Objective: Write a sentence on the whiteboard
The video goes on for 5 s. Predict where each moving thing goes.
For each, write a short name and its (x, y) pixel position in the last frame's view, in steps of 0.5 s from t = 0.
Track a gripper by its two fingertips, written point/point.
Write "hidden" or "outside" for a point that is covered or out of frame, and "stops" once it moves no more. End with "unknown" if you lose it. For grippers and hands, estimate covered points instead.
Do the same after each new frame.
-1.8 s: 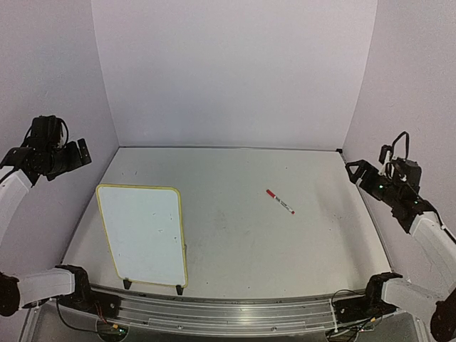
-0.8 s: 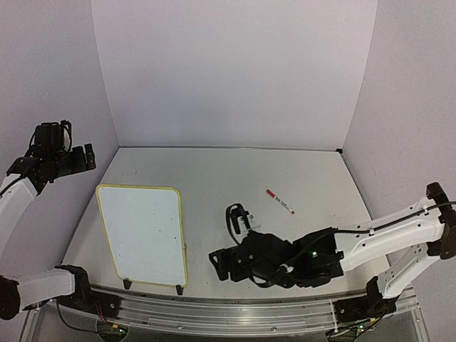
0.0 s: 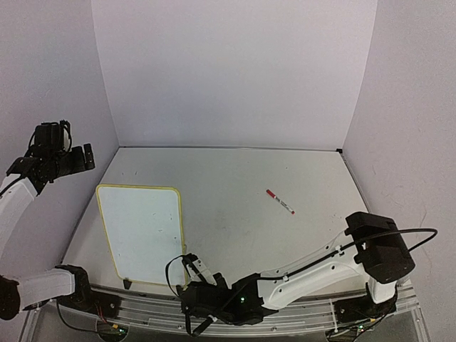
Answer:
yellow-framed whiteboard: (144, 234) (144, 234) (144, 234) (142, 235) (143, 233) (143, 231) (143, 231) (143, 230) (144, 230) (150, 227) (168, 216)
right gripper: (178, 288)/(192, 283) (175, 289)/(188, 286) (176, 288)/(185, 286) (180, 287)/(187, 286) (179, 288)/(185, 286) (178, 288)/(185, 286) (179, 286)/(186, 284) (180, 284)/(186, 283) (184, 282)/(190, 281) (192, 276)/(198, 275) (207, 264)/(212, 262)

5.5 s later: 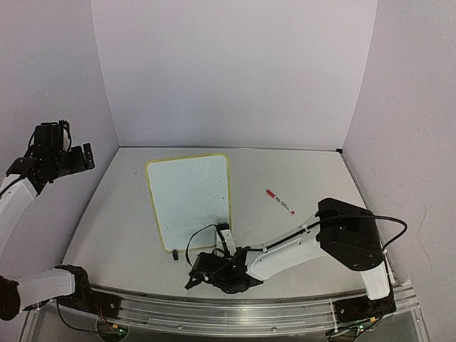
white marker pen: (281, 202) (281, 202) (281, 202) (281, 202) (281, 202) (281, 202) (281, 202) (280, 207) (266, 207) (247, 210) (230, 220)
red marker cap: (271, 193) (271, 193) (271, 193) (271, 193) (271, 193) (271, 193) (271, 193) (271, 196) (255, 192) (231, 192) (212, 203)
left gripper: (87, 145)/(78, 148) (89, 145)/(81, 148) (94, 147)/(85, 149) (112, 168)/(102, 169) (131, 201)/(119, 203) (137, 204)/(124, 209) (139, 205)/(122, 210) (144, 210)/(127, 218) (144, 202)/(130, 212) (149, 196)/(139, 205) (165, 201)/(157, 209)
right gripper: (224, 248)/(230, 247) (227, 245)/(234, 243) (228, 245)/(238, 242) (247, 226)/(261, 223) (276, 206)/(288, 201) (280, 206)/(291, 201) (283, 210)/(291, 205) (283, 215)/(288, 211) (270, 218)/(274, 215) (253, 223)/(256, 219) (237, 231)/(240, 227)

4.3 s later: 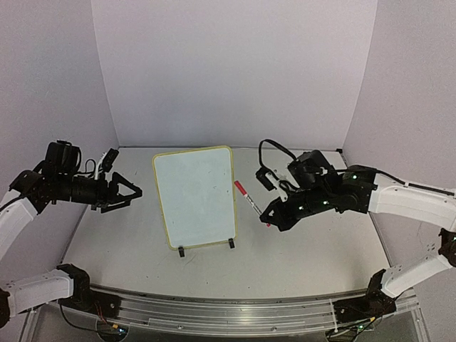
white marker pen: (254, 206) (238, 215) (221, 225) (207, 233) (207, 227) (209, 211) (212, 180) (211, 179) (216, 186) stops
red marker cap: (240, 187) (221, 198) (202, 208) (186, 217) (186, 211) (187, 197) (189, 172) (187, 172) (190, 177) stops
left gripper: (142, 193)/(130, 203) (158, 199)/(149, 207) (174, 205)/(167, 211) (187, 209)/(183, 213) (187, 203)/(183, 207) (187, 189)/(183, 194) (187, 166)/(184, 171) (185, 165)/(182, 170) (188, 169)/(185, 174) stops
right gripper: (260, 219)/(264, 215) (244, 227)/(248, 223) (228, 235)/(232, 232) (214, 242)/(218, 239) (214, 237)/(226, 240) (212, 222)/(228, 228) (205, 191)/(218, 192) (202, 186)/(212, 186) (201, 186)/(205, 183) (203, 184)/(205, 181) (206, 183)/(208, 180)

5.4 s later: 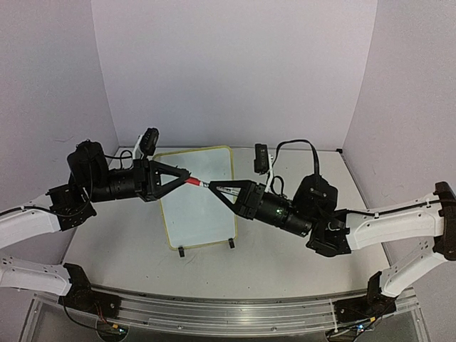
white marker pen: (219, 189) (234, 189) (248, 188) (260, 189) (255, 193) (254, 196) (248, 198) (225, 193) (202, 189) (190, 183) (185, 176)
red marker cap: (192, 181) (181, 206) (170, 232) (159, 255) (154, 263) stops
left gripper: (190, 173)/(187, 178) (180, 199)/(176, 204) (169, 225)/(166, 229) (159, 248)/(156, 253) (156, 257)/(152, 261) (157, 250)/(145, 254) (154, 218)/(137, 222) (153, 188)/(141, 189) (153, 172)/(146, 173) (156, 169)/(154, 172) (158, 169)/(156, 172)
right gripper: (208, 187)/(210, 183) (224, 187)/(226, 184) (240, 188)/(242, 185) (254, 189)/(255, 186) (250, 193)/(252, 191) (249, 196)/(250, 193) (243, 198)/(245, 195) (221, 193)/(222, 191) (197, 190)/(199, 187) (186, 184)/(187, 181) (180, 176)/(181, 173)

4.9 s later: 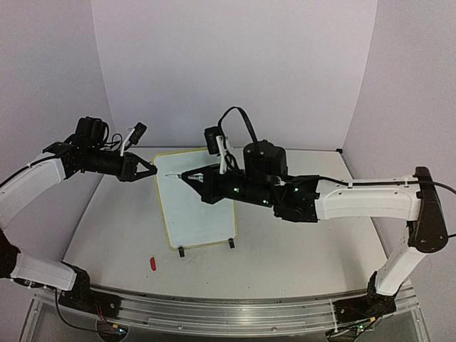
white marker pen: (185, 176) (182, 174) (179, 171) (176, 168) (172, 165) (173, 169) (174, 184) (177, 183) (175, 165) (174, 167) (172, 170)
right gripper: (180, 177)/(182, 174) (178, 175)/(180, 172) (174, 171)/(176, 168) (170, 168)/(172, 165) (167, 165)/(170, 163) (168, 168)/(170, 165) (170, 184)/(172, 182) (173, 183)/(175, 180) (170, 165)/(172, 162) (169, 166)/(171, 164) (168, 168)/(170, 165)

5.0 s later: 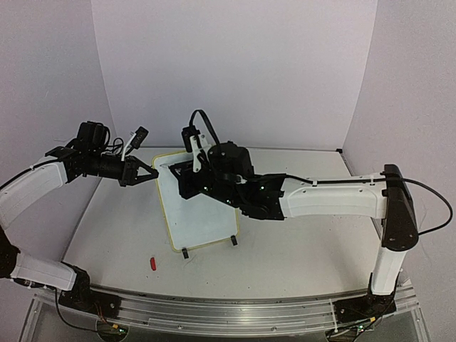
white marker pen: (172, 170) (175, 183) (180, 191) (177, 183) (172, 172) (174, 170) (178, 171) (177, 174) (174, 178) (180, 181) (180, 183)
right gripper: (168, 168)/(170, 165) (170, 183)/(172, 180) (175, 190)/(177, 187) (172, 182)/(174, 179) (167, 171)/(169, 168) (169, 169)/(172, 166) (174, 170)/(177, 168) (174, 173)/(177, 171) (171, 177)/(173, 175) (177, 180)/(179, 178) (177, 182)/(179, 180)

